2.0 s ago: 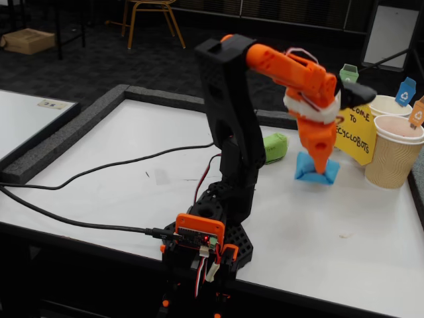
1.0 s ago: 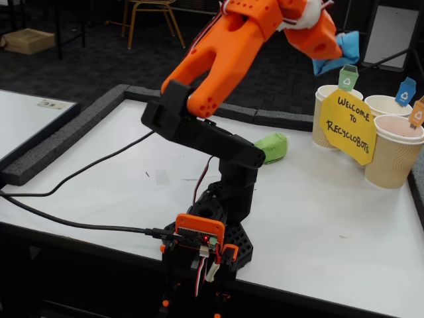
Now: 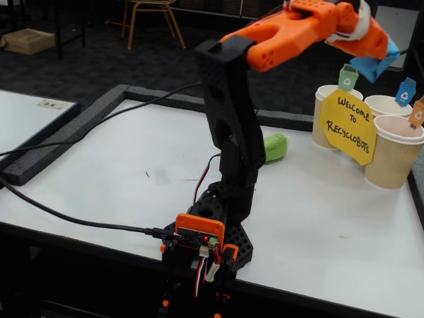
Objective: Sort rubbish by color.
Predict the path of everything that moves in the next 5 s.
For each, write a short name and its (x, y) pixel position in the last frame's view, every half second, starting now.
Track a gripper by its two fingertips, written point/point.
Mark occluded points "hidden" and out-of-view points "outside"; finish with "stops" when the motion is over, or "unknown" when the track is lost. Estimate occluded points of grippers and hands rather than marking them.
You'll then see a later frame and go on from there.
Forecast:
blue paper packet: (376, 59) (394, 63) (401, 69) (391, 98) hidden hidden hidden hidden hidden hidden hidden
gripper: (384, 57)/(382, 56) (406, 67)/(404, 67) (410, 68)/(408, 67) (404, 76)/(396, 73) (401, 82)/(394, 79) (374, 72)/(374, 72) (330, 72)/(330, 72) (300, 80)/(300, 80) (277, 74)/(277, 74) (276, 86)/(276, 86) (277, 127)/(277, 127)

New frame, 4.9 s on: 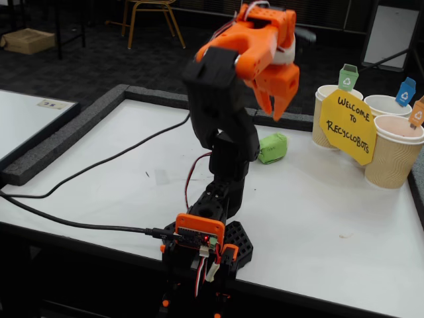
green paper packet: (272, 148) (272, 148) (272, 148) (272, 148) (272, 148) (282, 138) (289, 99) (296, 60) (301, 29) (301, 34) (307, 44)
gripper: (278, 118)/(278, 118) (279, 135)/(279, 135) (270, 134)/(268, 132) (288, 139)/(281, 129) (283, 157)/(276, 148) (290, 142)/(289, 140) (293, 94)/(292, 92) (301, 67)/(300, 64) (308, 32)/(307, 29) (308, 34)/(306, 31) (305, 48)/(304, 45)

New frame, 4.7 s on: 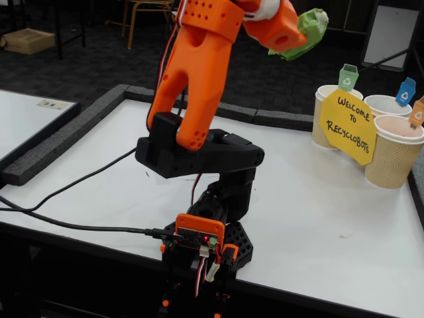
green paper packet: (301, 36) (310, 49) (320, 62) (334, 64) (345, 61) (344, 72) (337, 95) stops
gripper: (306, 44)/(305, 41) (309, 49)/(308, 46) (326, 70)/(325, 68) (343, 64)/(342, 62) (358, 58)/(356, 57) (364, 48)/(354, 43) (358, 64)/(355, 62) (341, 46)/(341, 46) (310, 60)/(310, 60) (306, 84)/(306, 84) (310, 96)/(310, 96)

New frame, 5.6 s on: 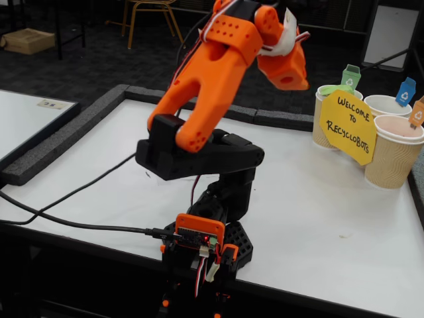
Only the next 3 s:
gripper: (306, 89)/(306, 89) (270, 114)/(270, 114) (242, 148)/(242, 148) (237, 155)/(237, 154) (233, 169)/(234, 168) stops

